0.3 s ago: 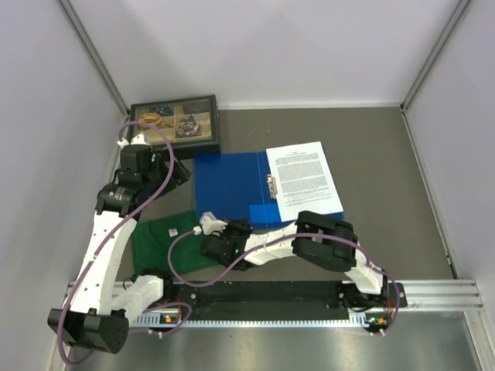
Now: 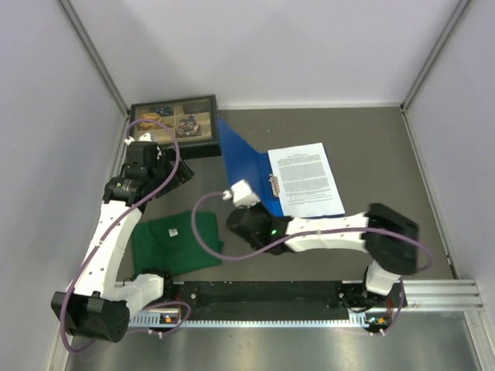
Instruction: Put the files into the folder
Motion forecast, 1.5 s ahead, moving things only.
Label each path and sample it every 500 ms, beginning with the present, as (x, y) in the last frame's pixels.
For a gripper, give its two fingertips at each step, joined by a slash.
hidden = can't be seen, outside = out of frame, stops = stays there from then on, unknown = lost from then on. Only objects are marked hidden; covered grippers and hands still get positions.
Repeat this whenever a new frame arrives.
blue folder: (278, 178) (310, 161) stops
white printed paper sheets: (306, 180) (320, 161) (319, 160) (316, 158)
robot's left gripper: (173, 185)/(192, 173) (187, 181)/(204, 171) (214, 185)/(230, 177) (258, 157)/(274, 159)
robot's right gripper: (259, 203)/(259, 203) (315, 191)/(315, 191) (330, 185)/(346, 198) (352, 148)/(380, 156)

